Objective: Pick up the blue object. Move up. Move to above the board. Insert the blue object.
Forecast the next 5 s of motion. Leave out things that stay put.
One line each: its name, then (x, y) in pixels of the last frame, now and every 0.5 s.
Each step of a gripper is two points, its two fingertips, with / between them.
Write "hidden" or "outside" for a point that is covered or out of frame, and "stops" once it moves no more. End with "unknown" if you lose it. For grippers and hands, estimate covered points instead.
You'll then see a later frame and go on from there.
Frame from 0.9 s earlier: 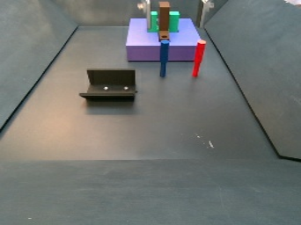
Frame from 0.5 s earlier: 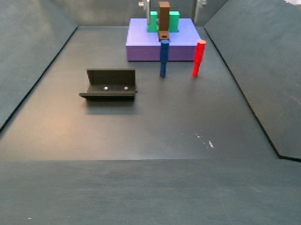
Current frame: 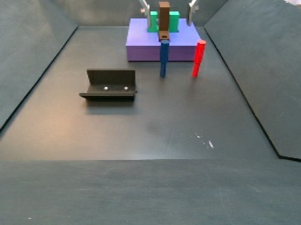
blue cylindrical peg: (164, 58) (164, 58) (164, 58) (164, 58) (165, 57) (166, 56) (164, 55) (164, 54) (167, 17) hidden hidden
gripper: (149, 25)/(186, 24) (147, 38)/(181, 37) (148, 48)/(180, 47) (149, 53)/(180, 52) (158, 56)/(172, 55) (157, 53)/(171, 53) (156, 53)/(170, 53) (155, 50)/(169, 49) (157, 12)/(173, 12) outside outside

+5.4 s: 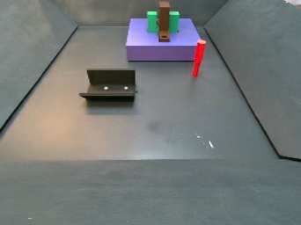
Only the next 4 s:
blue cylindrical peg: hidden hidden hidden hidden (162, 0) (162, 4) (161, 9) (161, 12) (161, 13)
gripper: outside outside outside outside outside (156, 3)/(167, 3) (154, 9)/(164, 9) stops

